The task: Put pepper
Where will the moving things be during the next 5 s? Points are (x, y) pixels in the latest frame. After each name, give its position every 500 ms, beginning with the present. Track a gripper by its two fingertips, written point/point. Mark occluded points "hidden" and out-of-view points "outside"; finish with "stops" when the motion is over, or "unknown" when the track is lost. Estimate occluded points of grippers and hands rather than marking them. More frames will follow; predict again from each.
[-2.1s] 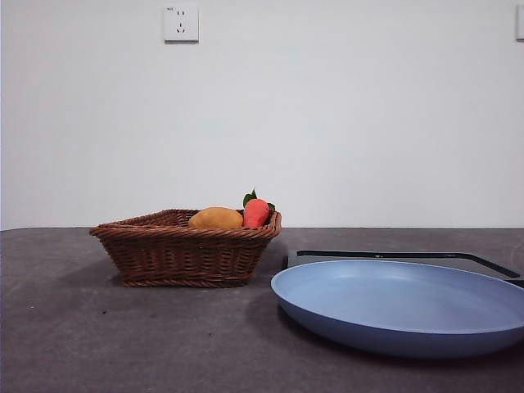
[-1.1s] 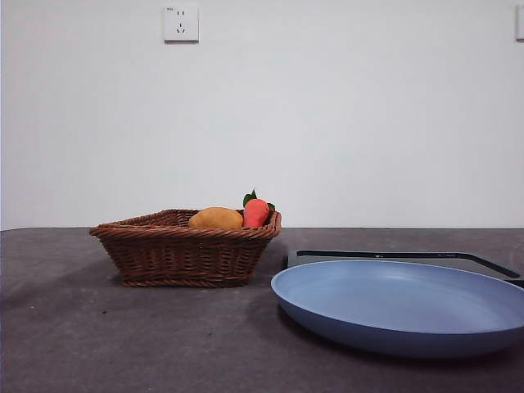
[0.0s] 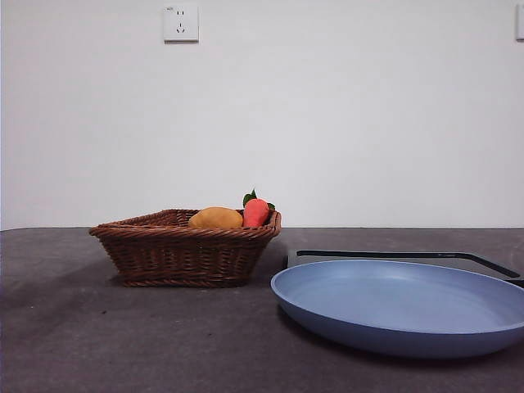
blue plate: (406, 308) (406, 308) (406, 308) (405, 303) (408, 250) (437, 123) (450, 88) (452, 81) (453, 79) (440, 113) (408, 182)
green pepper: hidden hidden hidden hidden hidden hidden hidden hidden hidden (207, 164) (305, 88)
brown wicker basket: (186, 248) (186, 248) (186, 248) (186, 248) (186, 248) (186, 248) (186, 248) (187, 248) (198, 249) stops
left gripper: outside outside outside outside (28, 62)/(49, 40) (133, 139)/(181, 124) (168, 204)/(214, 199) (169, 247)/(215, 245) (177, 254)/(207, 252) (199, 164)/(230, 173) (294, 92)/(335, 96)
right gripper: outside (502, 130)/(522, 138) (477, 253)/(522, 256) (471, 288)/(501, 292) (490, 229)/(500, 235) (518, 129)/(522, 136) outside outside outside outside (491, 177)/(500, 183)

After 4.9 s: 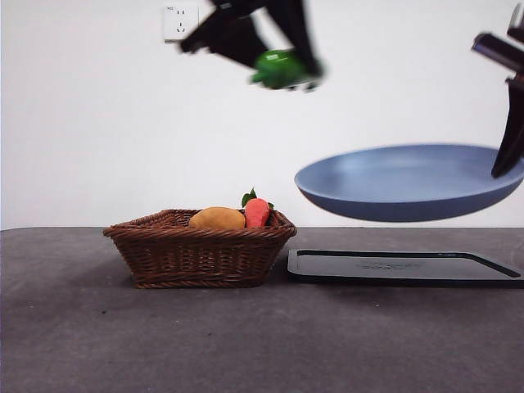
blue plate: (411, 183) (395, 179) (390, 175) (400, 176) (410, 201) (401, 237) (401, 253) stops
green pepper: (287, 70) (374, 156) (374, 160) (388, 166) (402, 193) (395, 232) (396, 248) stops
left gripper: (276, 75)/(317, 77) (362, 160)/(402, 167) (355, 167)/(398, 174) (343, 77)/(387, 65) outside outside outside outside outside outside outside
right gripper: (494, 177)/(503, 183) (479, 176)/(488, 183) (477, 170)/(485, 180) (485, 172)/(493, 183) (490, 197)/(497, 208) (471, 234)/(480, 242) (465, 252)/(483, 261) (471, 162)/(499, 176) outside outside outside

